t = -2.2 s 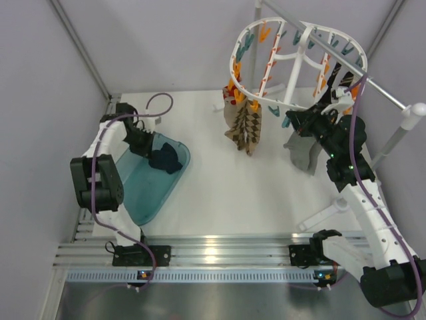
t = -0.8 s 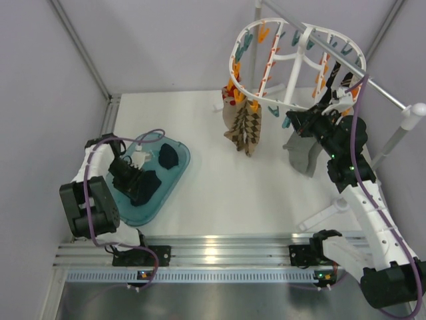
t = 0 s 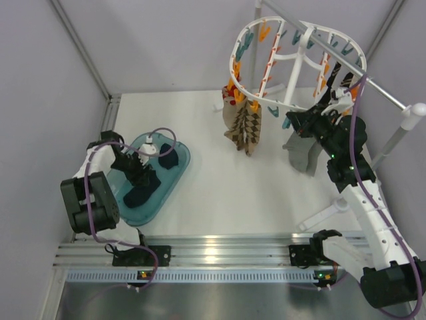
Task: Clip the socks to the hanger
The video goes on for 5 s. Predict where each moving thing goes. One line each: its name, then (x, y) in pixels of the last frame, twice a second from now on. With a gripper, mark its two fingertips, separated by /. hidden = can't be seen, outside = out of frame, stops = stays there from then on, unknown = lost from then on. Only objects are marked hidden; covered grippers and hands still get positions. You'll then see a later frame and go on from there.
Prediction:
dark navy sock: (142, 189) (143, 186) (175, 177) (211, 166) (246, 158) (265, 154) (267, 147) (271, 143) (273, 142) (274, 139) (277, 138)
robot's left gripper: (144, 174)/(149, 183) (150, 178)/(151, 181) (151, 159)/(151, 159) (193, 125)/(193, 125) (251, 152)/(251, 152) (269, 141)/(269, 141) (271, 140)/(271, 140) (275, 135)/(275, 135) (277, 133)/(277, 133) (278, 129)/(278, 129) (280, 129)/(281, 131)
robot's right gripper: (289, 113)/(291, 113) (289, 114)/(291, 114) (289, 113)/(291, 113) (286, 113)/(288, 113) (285, 113)/(286, 113) (284, 113)/(286, 113) (284, 113)/(285, 113) (284, 113)/(285, 113) (284, 113)/(286, 113) (284, 112)/(286, 113) (279, 113)/(289, 114)

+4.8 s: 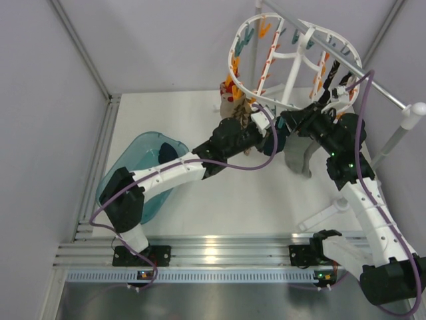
dark navy sock: (276, 137) (280, 138) (282, 135) (282, 136) (283, 136) (285, 138) stops
white round clip hanger: (296, 63) (300, 63) (304, 63) (305, 64) (306, 64) (306, 65) (298, 67) (295, 66) stops
robot's left gripper: (280, 130)/(280, 130) (273, 128)/(280, 139) (255, 114)/(264, 128) (269, 116)/(276, 129) (278, 109)/(284, 120) (277, 116)/(278, 118) (271, 122)/(272, 124) (267, 125)/(269, 126) (267, 125)/(268, 127) (268, 126)/(270, 127) (266, 129)/(271, 135)
robot's right gripper: (283, 112)/(287, 113) (277, 116)/(291, 117) (280, 114)/(298, 116) (280, 116)/(299, 117) (280, 116)/(298, 118) (284, 116)/(298, 116) (285, 111)/(296, 111) (278, 110)/(287, 111) (268, 112)/(278, 113) (264, 112)/(273, 113) (271, 111)/(271, 111)

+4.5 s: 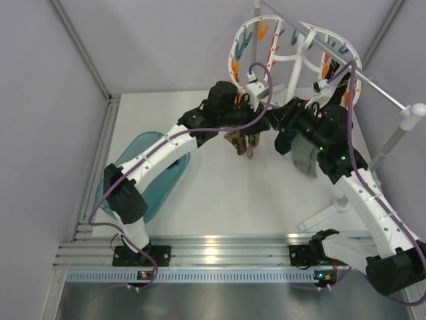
dark navy sock: (168, 156) (168, 156) (168, 156) (168, 156) (168, 156) (169, 156) (169, 157) (170, 157) (170, 157) (168, 151) (165, 143)
robot's left gripper: (268, 126)/(270, 128) (267, 127)/(270, 131) (208, 120)/(217, 129) (151, 153)/(160, 154) (157, 153)/(164, 153) (161, 143)/(168, 143) (166, 144)/(167, 144) (166, 143)/(166, 143) (154, 131)/(163, 133) (161, 149)/(170, 149) (167, 148)/(167, 148)
robot's right gripper: (264, 112)/(273, 113) (270, 111)/(271, 111) (271, 111)/(272, 111) stops

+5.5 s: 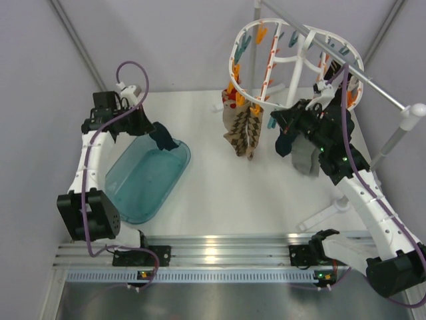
dark navy sock: (163, 136) (162, 150) (161, 144) (156, 159) (150, 175) (147, 191) (150, 195) (150, 193) (149, 192) (160, 182) (198, 157)
robot's left gripper: (155, 129)/(155, 129) (156, 143)/(156, 143) (153, 137)/(153, 137) (138, 164)/(138, 164) (136, 178)/(137, 178) (139, 194)/(142, 199) (140, 177)/(151, 188) (143, 175)/(153, 185) (151, 178)/(157, 189) (154, 168)/(154, 168) (200, 136)/(200, 136)

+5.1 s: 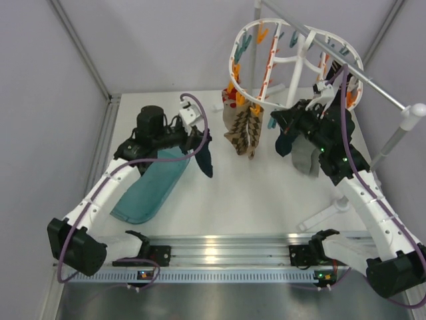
dark navy sock: (203, 154) (242, 161) (253, 151) (256, 147) (258, 146) (260, 146) (260, 146) (262, 143) (274, 135) (274, 135) (274, 131)
white round clip hanger: (296, 65) (293, 64) (292, 63) (292, 63) (292, 63) (292, 63) (296, 65) (304, 67) stops
robot's left gripper: (207, 138)/(207, 138) (248, 146)/(248, 146) (259, 136)/(259, 136) (262, 134)/(262, 134) (265, 132)/(265, 132) (267, 131)/(267, 131) (267, 131)/(267, 131) (268, 126)/(270, 127) (258, 127)/(272, 139) (222, 136)/(239, 151) (176, 140)/(196, 151)
robot's right gripper: (274, 113)/(275, 113) (271, 113)/(272, 112) (270, 112)/(271, 112) (270, 112)/(271, 112) (270, 112)/(271, 112) (270, 112)/(271, 112) (268, 112)/(272, 112) (263, 116)/(273, 116) (264, 119)/(281, 118) (271, 144)/(291, 139) (278, 170)/(298, 156)

